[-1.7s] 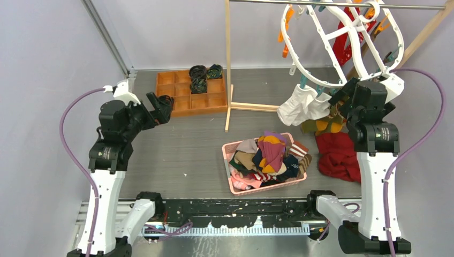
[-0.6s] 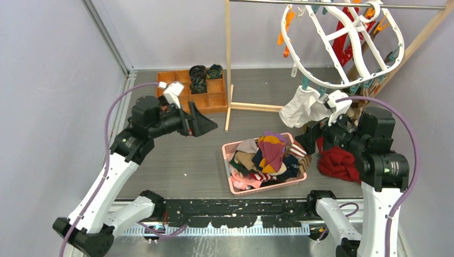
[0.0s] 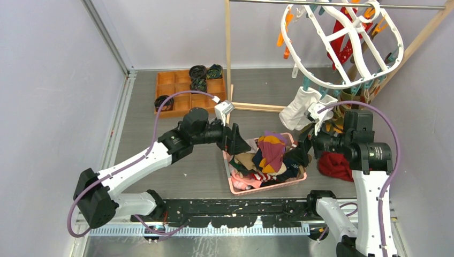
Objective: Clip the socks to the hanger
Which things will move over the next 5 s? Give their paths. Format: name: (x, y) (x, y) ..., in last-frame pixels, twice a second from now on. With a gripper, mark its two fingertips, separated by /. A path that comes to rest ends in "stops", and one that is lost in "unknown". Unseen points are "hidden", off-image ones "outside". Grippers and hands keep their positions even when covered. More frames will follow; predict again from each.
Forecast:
wooden hanging rack: (328, 53) (328, 53) (328, 53) (328, 53) (327, 54) (322, 56) (311, 61) (303, 64) (301, 65) stops
white oval clip hanger: (342, 38) (342, 38) (342, 38) (342, 38) (341, 38) (335, 40) (322, 43) (314, 45) (313, 46) (313, 47) (308, 49)
orange compartment tray: (192, 93) (192, 93) (192, 93) (192, 93) (191, 93) (188, 93) (180, 94) (175, 95) stops
robot's left gripper: (239, 138)/(250, 147) (240, 118)/(251, 131) (217, 81)/(230, 88) (221, 56)/(233, 66) (234, 55)/(236, 59) (226, 61)/(229, 65) (213, 65)/(217, 69) (205, 69)/(210, 72) stops
robot's right gripper: (286, 153)/(298, 136) (289, 111)/(304, 93) (303, 56)/(324, 49) (300, 54)/(320, 51) (306, 61)/(327, 59) (318, 60)/(340, 60) (336, 55)/(361, 57) (362, 58)/(385, 67) (357, 70)/(368, 84) (356, 65)/(359, 73) (356, 61)/(358, 64)

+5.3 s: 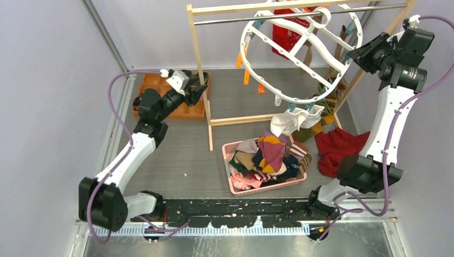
robot's left gripper: (200, 78)/(207, 85) (214, 85)/(220, 101) (248, 77)/(248, 93) (264, 77)/(262, 87) (267, 79)/(265, 83) (272, 86)/(271, 89) (282, 90)/(281, 93) (298, 92)/(298, 94) (301, 92)/(301, 95) (304, 89)/(305, 107) (291, 89)/(296, 115)
robot's right gripper: (350, 54)/(352, 56) (351, 47)/(354, 50) (351, 48)/(354, 50) (350, 48)/(353, 51) (350, 47)/(353, 50) (363, 44)/(373, 52) (366, 41)/(379, 49) (362, 55)/(374, 63) (354, 66)/(360, 71) (359, 59)/(361, 61) (360, 49)/(363, 51)

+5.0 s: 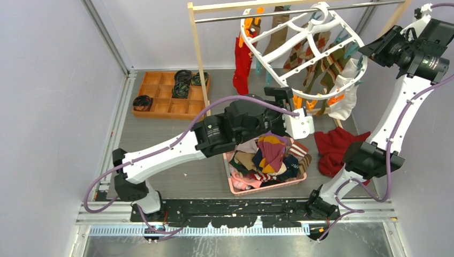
wooden hanging rack: (299, 71) (299, 71) (299, 71) (299, 71) (299, 71) (296, 69) (281, 64) (270, 60) (266, 57) (264, 54) (263, 53)
white oval clip hanger: (303, 54) (309, 61) (307, 60) (306, 58) (307, 60) (303, 57) (288, 55) (275, 53) (272, 50) (272, 45) (269, 41)
orange compartment tray: (171, 95) (171, 95) (171, 95) (171, 95) (171, 95) (170, 95) (164, 94) (158, 93) stops
robot's left gripper: (291, 89)/(296, 115) (274, 106)/(280, 130) (246, 98)/(258, 120) (208, 83)/(227, 99) (200, 74)/(216, 83) (203, 73)/(208, 75) (190, 66)/(195, 67) (178, 61)/(182, 62) (178, 59)/(181, 59) (178, 56)/(181, 56) (169, 58)/(187, 59)
robot's right gripper: (360, 50)/(363, 52) (360, 47)/(369, 53) (367, 44)/(378, 51) (378, 52)/(391, 60) (377, 68)/(391, 76) (371, 81)/(384, 88) (352, 85)/(365, 91) (342, 81)/(355, 84) (334, 74)/(346, 76) (331, 63)/(336, 63) (337, 76)/(353, 76)

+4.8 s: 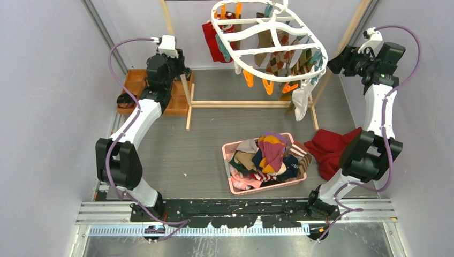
robot's left gripper: (174, 55)/(183, 56) (168, 64)/(189, 65) (186, 66)/(188, 56) (196, 55)/(182, 38) (196, 57)/(179, 41) (202, 71)/(193, 57) (200, 107)/(207, 102) (231, 152)/(242, 163) (267, 149)/(277, 160) (274, 153)/(281, 162) (276, 157)/(277, 158)
robot's right gripper: (328, 63)/(340, 63) (337, 97)/(358, 95) (324, 116)/(342, 116) (320, 121)/(336, 124) (320, 121)/(337, 124) (320, 124)/(338, 124) (306, 147)/(321, 134) (296, 155)/(309, 146) (297, 145)/(312, 141) stops

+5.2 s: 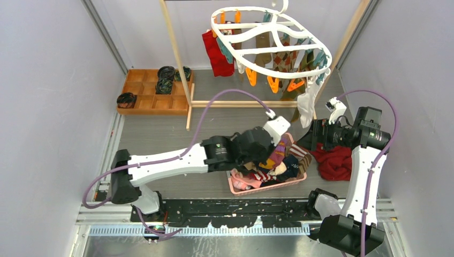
purple and orange sock: (272, 152) (272, 153) (272, 153) (272, 152) (270, 146) (266, 140) (268, 139) (268, 139) (267, 141) (268, 142) (272, 139)
robot's left gripper: (274, 148)/(275, 149) (270, 150)/(278, 156) (270, 144)/(280, 149) (273, 154)/(274, 155) (259, 124)/(260, 124) (265, 115)/(266, 115) (273, 112)/(274, 112) (265, 109)/(266, 109) (250, 111)/(253, 111) (227, 125)/(243, 127) (246, 142)/(257, 144)
robot's right gripper: (298, 143)/(313, 139) (298, 143)/(313, 139) (298, 142)/(314, 139) (298, 142)/(314, 139) (296, 145)/(309, 135) (287, 152)/(293, 132) (269, 152)/(272, 130) (266, 143)/(266, 143) (265, 146)/(265, 146) (268, 129)/(268, 129) (270, 124)/(270, 124)

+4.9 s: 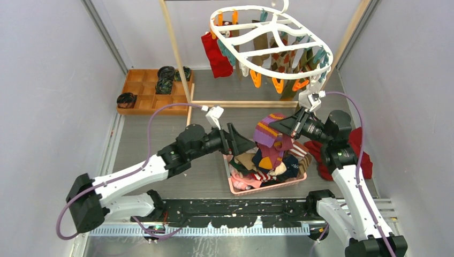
purple and orange sock: (272, 139) (272, 140) (271, 141) (271, 143) (272, 144) (274, 145) (272, 146) (273, 148) stops
robot's left gripper: (243, 141)/(255, 143) (257, 141)/(266, 142) (263, 137)/(266, 137) (258, 135)/(258, 135) (261, 129)/(262, 128) (267, 133)/(267, 132) (270, 130)/(270, 130) (269, 130)/(271, 128) (239, 138)/(248, 138) (239, 133)/(247, 153) (245, 140)/(249, 163)
robot's right gripper: (270, 124)/(270, 124) (271, 124)/(271, 124) (271, 124)/(271, 124) (272, 126)/(277, 126) (278, 155)/(285, 129) (273, 149)/(277, 126) (270, 142)/(272, 128) (271, 134)/(271, 134) (273, 142)/(274, 142) (271, 145)/(271, 145) (276, 160)/(276, 160)

